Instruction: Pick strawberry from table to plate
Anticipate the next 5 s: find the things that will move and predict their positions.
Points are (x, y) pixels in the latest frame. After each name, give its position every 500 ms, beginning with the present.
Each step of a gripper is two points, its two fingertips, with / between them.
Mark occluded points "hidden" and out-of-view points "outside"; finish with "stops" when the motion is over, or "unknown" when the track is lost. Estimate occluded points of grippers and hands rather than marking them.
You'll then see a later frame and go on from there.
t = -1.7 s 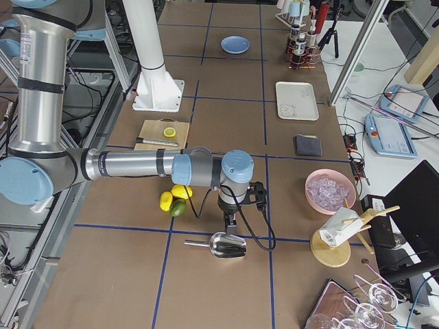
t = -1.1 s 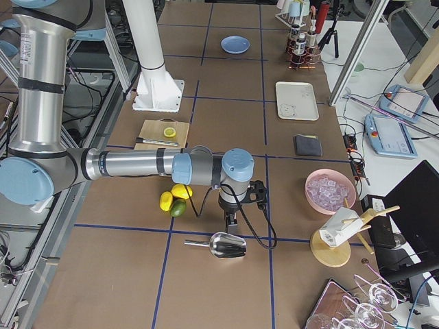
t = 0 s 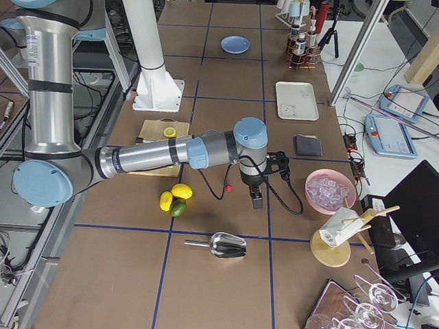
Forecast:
blue plate: (235, 45) (235, 45) (235, 45) (235, 45) (235, 45) (237, 47) (247, 59) (242, 74) (236, 89) (234, 97) (234, 97)
robot's left gripper: outside/(253, 1) (254, 13)/(248, 18) (243, 35)/(241, 37) (237, 39)/(235, 41) (236, 41)/(236, 41) (239, 40)/(239, 40) (247, 52)/(247, 52) (239, 80)/(239, 81) (234, 87)/(234, 87) (234, 85)/(234, 87) (244, 59)/(240, 65)
robot's right gripper: (253, 184)/(257, 206) (252, 190)/(257, 213) (249, 192)/(254, 215) (246, 194)/(251, 217) (246, 194)/(251, 217) (246, 195)/(250, 217) (246, 195)/(250, 218) (246, 196)/(250, 219) (246, 196)/(250, 219) (246, 195)/(251, 218) (250, 173)/(257, 195)

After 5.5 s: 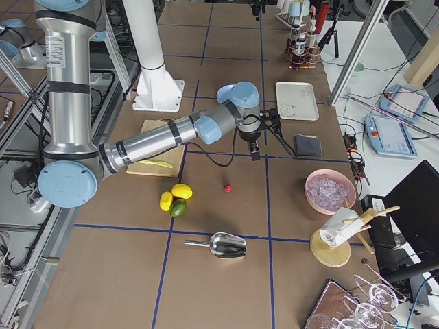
red strawberry: (228, 188) (228, 188) (228, 188) (228, 188) (228, 188) (228, 188) (228, 188) (228, 188) (231, 161) (232, 132) (233, 103)
robot's left gripper: (262, 19)/(256, 26) outside/(252, 6) outside stops
robot's right gripper: (250, 141)/(256, 160) (247, 135)/(251, 152) (235, 150)/(239, 167) (228, 171)/(232, 188) (226, 175)/(230, 191) (226, 179)/(230, 193) (228, 186)/(230, 195) (229, 183)/(230, 188) (240, 140)/(240, 146) (238, 106)/(238, 111) (234, 96)/(233, 99)

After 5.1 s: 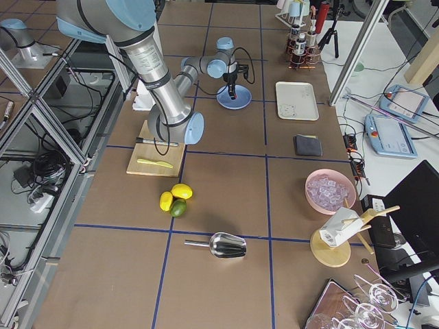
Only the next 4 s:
robot's right gripper: (233, 95)/(233, 98) (233, 95)/(232, 98) (234, 97)/(233, 100) (237, 88)/(236, 97) (262, 98)/(264, 110) (288, 148)/(297, 163) (276, 205)/(283, 227) (254, 225)/(257, 249) (252, 223)/(255, 248)

